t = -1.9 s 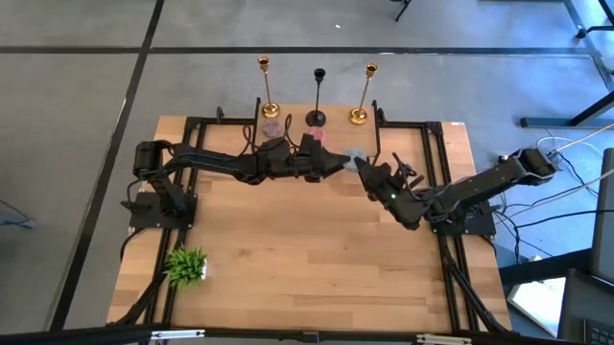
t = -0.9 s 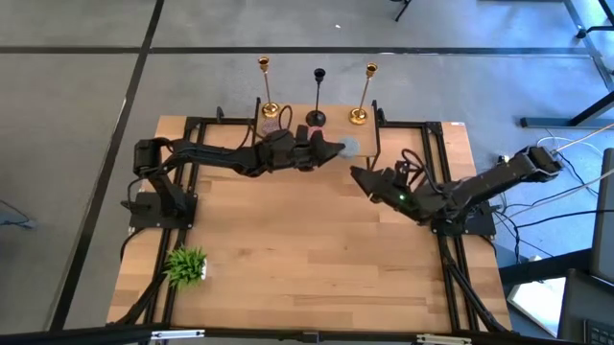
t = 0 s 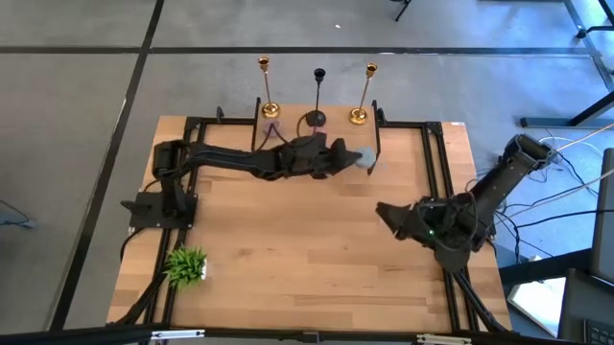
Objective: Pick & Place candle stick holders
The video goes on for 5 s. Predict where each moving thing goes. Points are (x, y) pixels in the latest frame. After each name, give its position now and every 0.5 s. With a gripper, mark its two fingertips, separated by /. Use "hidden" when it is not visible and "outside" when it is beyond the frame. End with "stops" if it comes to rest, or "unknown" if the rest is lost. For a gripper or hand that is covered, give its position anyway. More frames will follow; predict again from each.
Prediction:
light blue glass candle jar: (364, 157) (362, 154) (361, 150) (360, 147) (361, 146) stops
robot's left gripper: (358, 162)/(362, 158) (336, 156)/(338, 150) (366, 150)/(368, 144) (356, 152)/(359, 145) (360, 148)/(362, 140) (361, 151)/(365, 141) (360, 151)/(365, 141) (352, 144)/(359, 134) (369, 149)/(378, 142) (380, 158)/(387, 162) (361, 164)/(363, 167)
robot's right gripper: (377, 205)/(376, 210) (380, 217)/(383, 222) (393, 229)/(394, 229) (400, 235)/(400, 233) (403, 232)/(402, 230) (404, 231)/(403, 229) (406, 233)/(404, 230) (406, 233)/(403, 231) (406, 233)/(403, 230) (406, 232)/(403, 228) (395, 214)/(395, 208)

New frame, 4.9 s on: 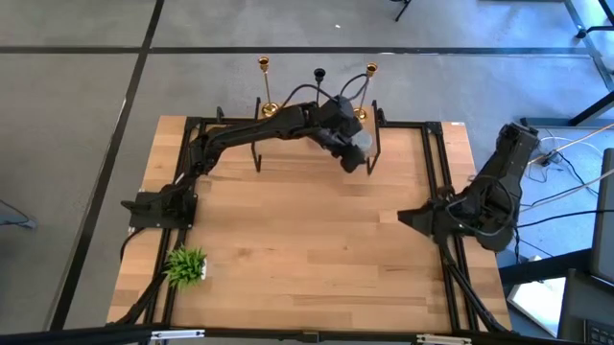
robot's left gripper: (363, 161)/(365, 164) (345, 162)/(345, 163) (335, 156)/(335, 156) (332, 164)/(332, 164) (326, 170)/(326, 170) stops
robot's right gripper: (400, 219)/(399, 214) (380, 191)/(382, 190) (380, 157)/(380, 157) (370, 142)/(370, 142) (372, 149)/(372, 149) (370, 152)/(370, 152) (368, 151)/(368, 151) (367, 152)/(367, 152) (364, 149)/(364, 149) (365, 148)/(365, 148) (365, 144)/(365, 144)

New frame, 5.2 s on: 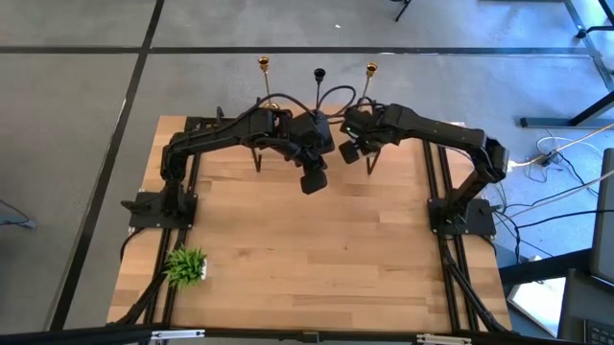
robot's left gripper: (326, 169)/(326, 169) (325, 169)/(325, 169) (324, 164)/(324, 164) (313, 138)/(313, 138) (311, 138)/(311, 138) (310, 140)/(310, 140) (306, 150)/(306, 150) (323, 148)/(323, 148) (322, 149)/(322, 149) (317, 187)/(317, 187) (300, 175)/(300, 175)
robot's right gripper: (364, 146)/(364, 146) (362, 150)/(362, 150) (358, 143)/(358, 143) (352, 143)/(352, 143) (349, 141)/(349, 141) (352, 140)/(352, 140) (352, 160)/(352, 160) (354, 176)/(354, 176) (361, 173)/(361, 173) (351, 170)/(351, 170) (351, 167)/(351, 167)

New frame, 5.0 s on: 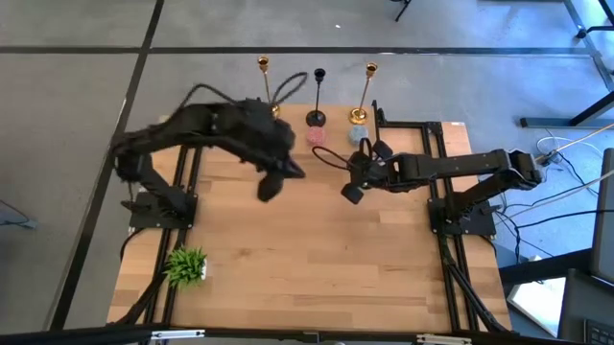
robot's left gripper: (300, 175)/(300, 175) (284, 141)/(284, 141) (287, 145)/(287, 145) (278, 149)/(278, 149) (268, 157)/(268, 157) (265, 154)/(265, 154) (265, 154)/(265, 154) (265, 156)/(265, 156) (266, 154)/(266, 154) (266, 157)/(266, 157) (273, 159)/(273, 159)
robot's right gripper: (351, 167)/(351, 167) (354, 154)/(354, 154) (351, 151)/(351, 151) (351, 150)/(351, 150) (348, 148)/(348, 148) (353, 140)/(353, 140) (347, 145)/(347, 145) (363, 127)/(363, 127) (365, 131)/(365, 131) (380, 119)/(380, 119) (379, 119)/(379, 119)

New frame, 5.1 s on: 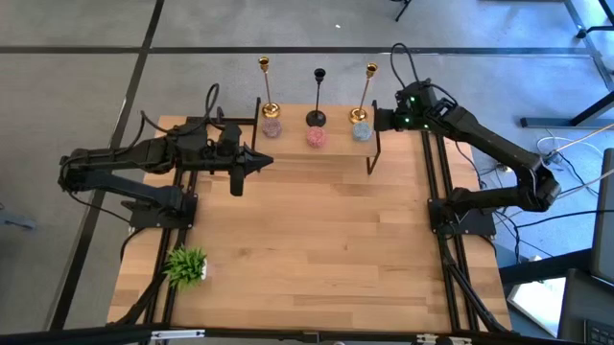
robot's left gripper: (274, 159)/(274, 159) (274, 160)/(274, 160) (274, 160)/(274, 160) (274, 160)/(274, 160) (274, 160)/(274, 160) (274, 159)/(274, 159) (274, 159)/(274, 159) (274, 159)/(274, 159) (274, 163)/(274, 163) (275, 165)/(275, 165) (282, 172)/(282, 172)
robot's right gripper: (378, 119)/(378, 119) (370, 121)/(370, 121) (369, 122)/(369, 122) (370, 121)/(370, 121) (376, 124)/(376, 124) (375, 122)/(375, 122) (368, 125)/(368, 125) (370, 125)/(370, 125) (380, 115)/(380, 115) (362, 134)/(362, 134) (353, 130)/(353, 130)

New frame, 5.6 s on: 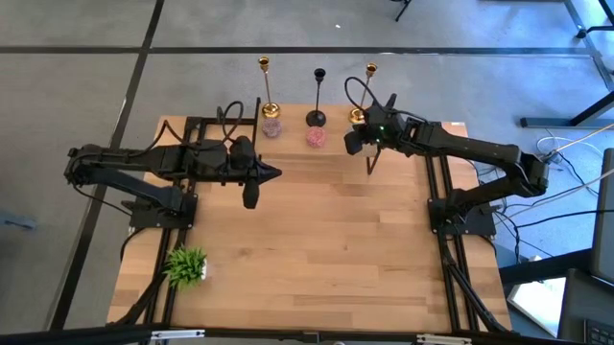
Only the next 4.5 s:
robot's right gripper: (353, 127)/(353, 127) (357, 132)/(357, 132) (359, 138)/(359, 138) (360, 130)/(360, 130) (358, 130)/(358, 130) (360, 130)/(360, 130) (362, 133)/(362, 133) (364, 135)/(364, 135) (362, 133)/(362, 133) (354, 122)/(354, 122)

